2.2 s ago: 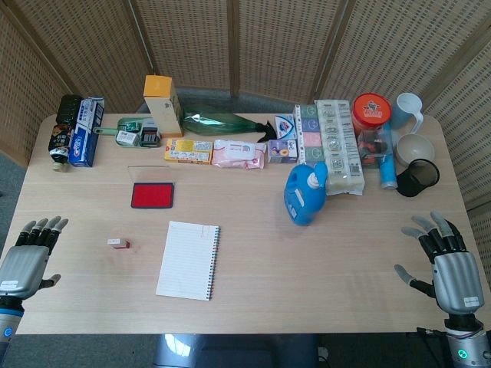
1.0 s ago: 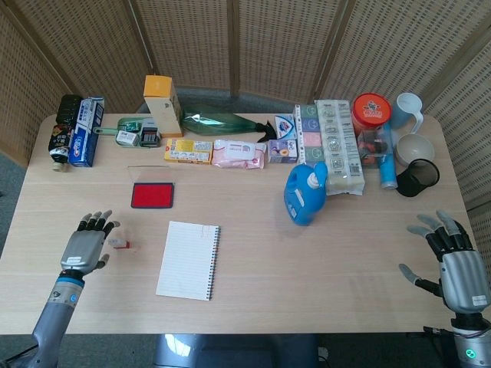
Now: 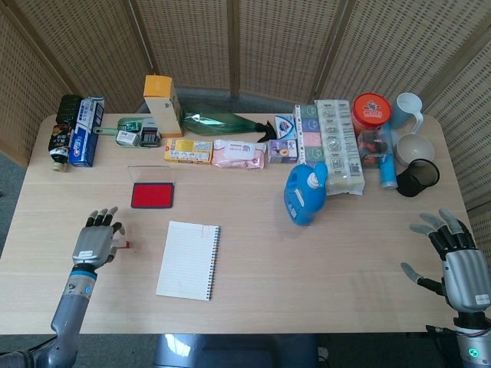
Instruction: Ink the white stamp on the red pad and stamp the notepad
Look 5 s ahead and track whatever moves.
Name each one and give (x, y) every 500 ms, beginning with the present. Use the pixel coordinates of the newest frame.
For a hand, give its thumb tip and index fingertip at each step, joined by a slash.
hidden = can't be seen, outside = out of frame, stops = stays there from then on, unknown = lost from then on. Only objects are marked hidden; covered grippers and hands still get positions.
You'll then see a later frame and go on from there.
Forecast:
white stamp with red base: (118, 243) (118, 243) (119, 244) (119, 242) (119, 239) (119, 236) (120, 224) (127, 205) (133, 201) (145, 196) (154, 197)
left robot hand: (116, 245)/(124, 233) (116, 244)/(124, 235) (115, 242)/(122, 238) (114, 241)/(121, 236) (113, 238)/(120, 232) (113, 235)/(120, 230) (114, 223)/(122, 217) (121, 204)/(129, 199) (127, 201)/(134, 195) (140, 196)/(148, 190) (149, 197)/(157, 191)
right robot hand: (402, 263)/(410, 226) (401, 263)/(409, 226) (401, 264)/(408, 226) (400, 264)/(407, 227) (400, 265)/(407, 228) (399, 265)/(406, 228) (399, 264)/(406, 227) (398, 263)/(404, 227) (395, 261)/(401, 225) stops

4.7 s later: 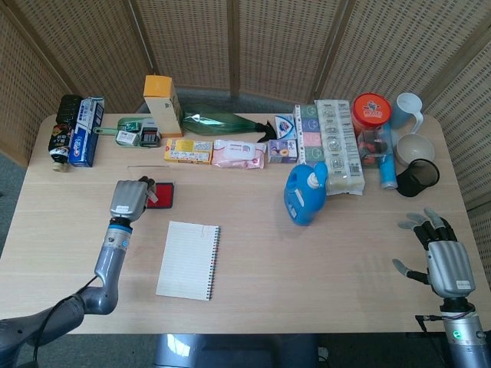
white stamp with red base: (152, 197) (155, 196) (155, 198) (157, 198) (165, 201) (187, 227) (197, 232) stops
left robot hand: (147, 197)/(155, 191) (150, 197)/(158, 191) (151, 199)/(158, 192) (153, 199)/(160, 193) (160, 202)/(167, 196) (181, 227)/(190, 221) (193, 232)/(202, 227) stops

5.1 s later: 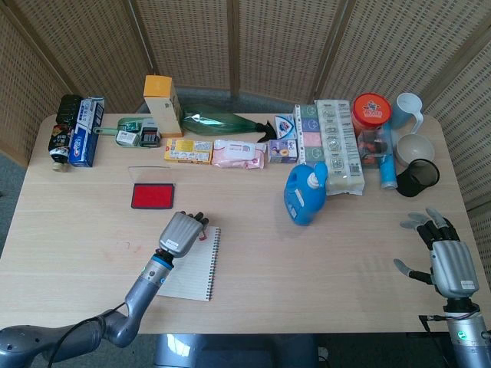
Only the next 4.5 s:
white stamp with red base: (200, 233) (196, 220) (149, 219) (128, 228) (126, 236) (127, 237) (129, 231) stops
left robot hand: (196, 233)/(205, 229) (191, 222)/(200, 215) (143, 221)/(151, 213) (122, 230)/(130, 224) (119, 238)/(126, 232) (118, 241)/(124, 234) (120, 234)/(126, 225) (117, 234)/(124, 215) (90, 249)/(98, 210) (61, 271)/(64, 215)

